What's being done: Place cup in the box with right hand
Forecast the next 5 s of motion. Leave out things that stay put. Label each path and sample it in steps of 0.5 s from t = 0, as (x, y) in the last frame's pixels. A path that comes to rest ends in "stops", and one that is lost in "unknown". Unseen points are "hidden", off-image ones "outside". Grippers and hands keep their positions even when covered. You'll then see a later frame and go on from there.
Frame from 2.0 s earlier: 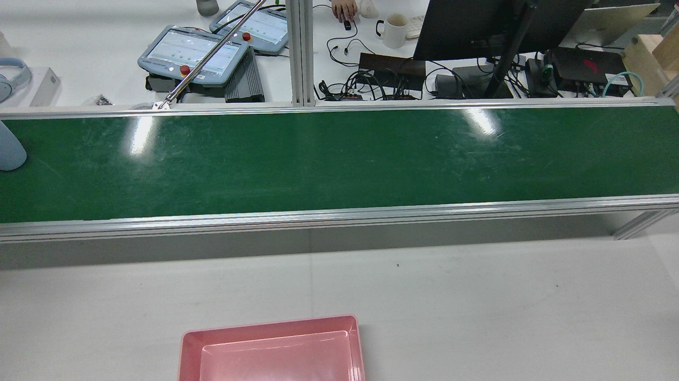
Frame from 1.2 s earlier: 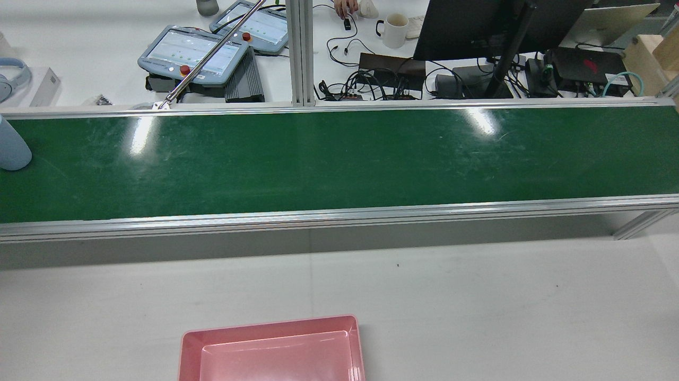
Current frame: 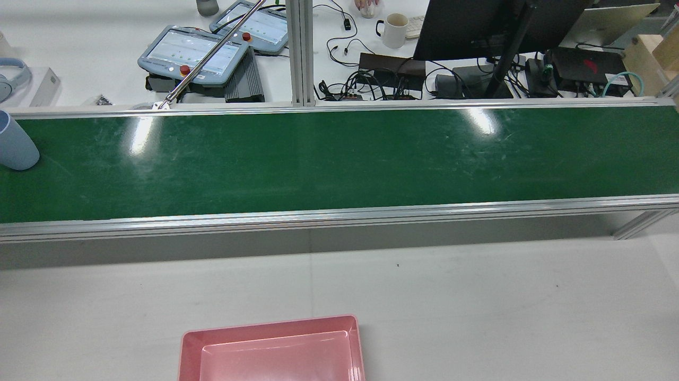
light blue plastic cup: (2, 140) (5, 140) (8, 140) (11, 140) (14, 140) (17, 140) (20, 139) (24, 139) (27, 139) (30, 139) (33, 139)

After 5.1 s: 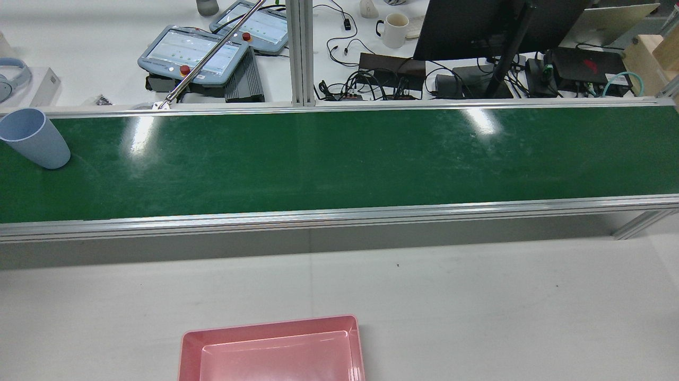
light blue plastic cup: (34, 139) (37, 138) (40, 138) (43, 138) (47, 138) (50, 138) (53, 138) (57, 138) (60, 138) (63, 137) (67, 137)

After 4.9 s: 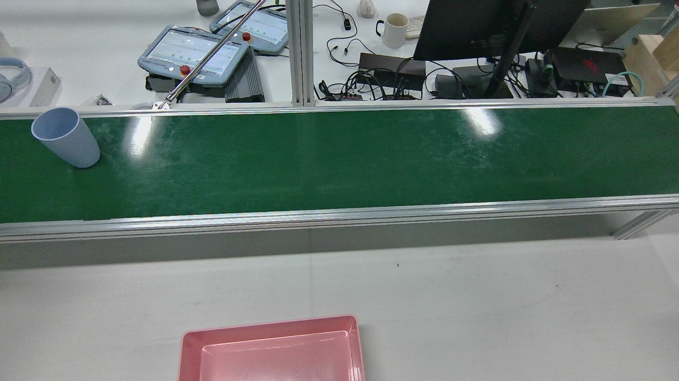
light blue plastic cup: (66, 137) (69, 137) (72, 137) (75, 137) (79, 137) (83, 137) (86, 137) (89, 137) (93, 136) (96, 135) (99, 135)

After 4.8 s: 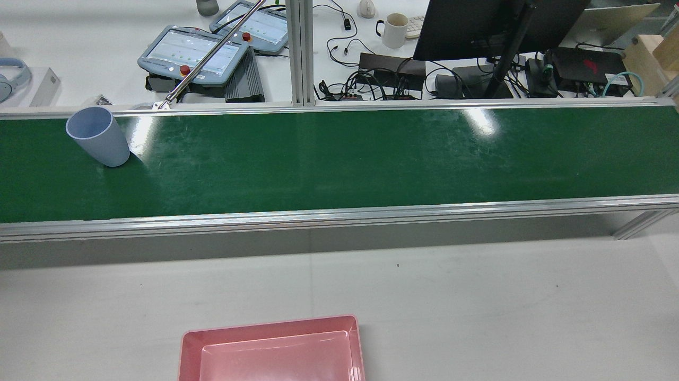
light blue plastic cup: (98, 135) (101, 135) (104, 135) (107, 135) (111, 135) (114, 135) (117, 135) (120, 135) (124, 135) (127, 135) (130, 135)

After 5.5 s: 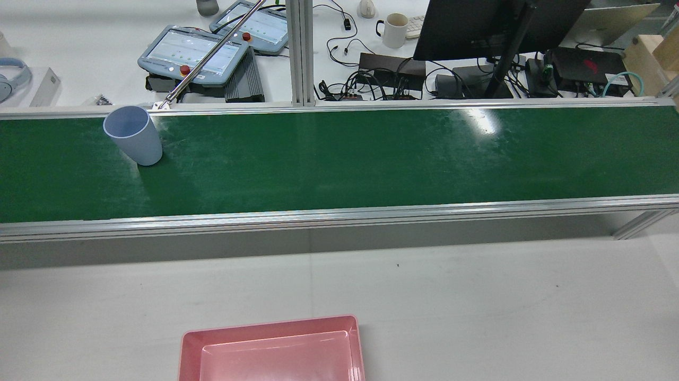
light blue plastic cup: (133, 134) (136, 134) (139, 134) (143, 134) (145, 134) (148, 134) (151, 134) (154, 134) (158, 134) (161, 134) (164, 133)

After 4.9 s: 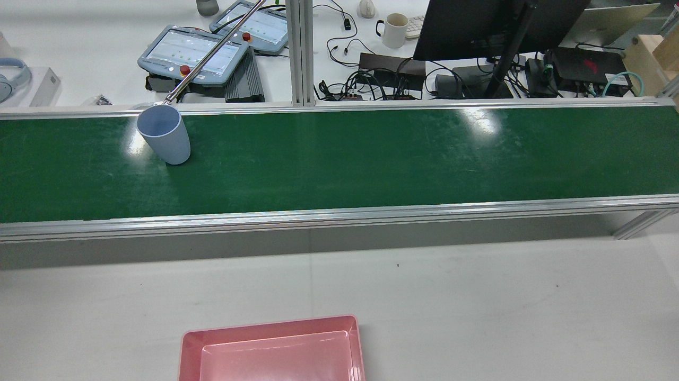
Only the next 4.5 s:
light blue plastic cup: (163, 133) (166, 133) (170, 133) (173, 133) (176, 133) (179, 133) (183, 133) (186, 133) stops

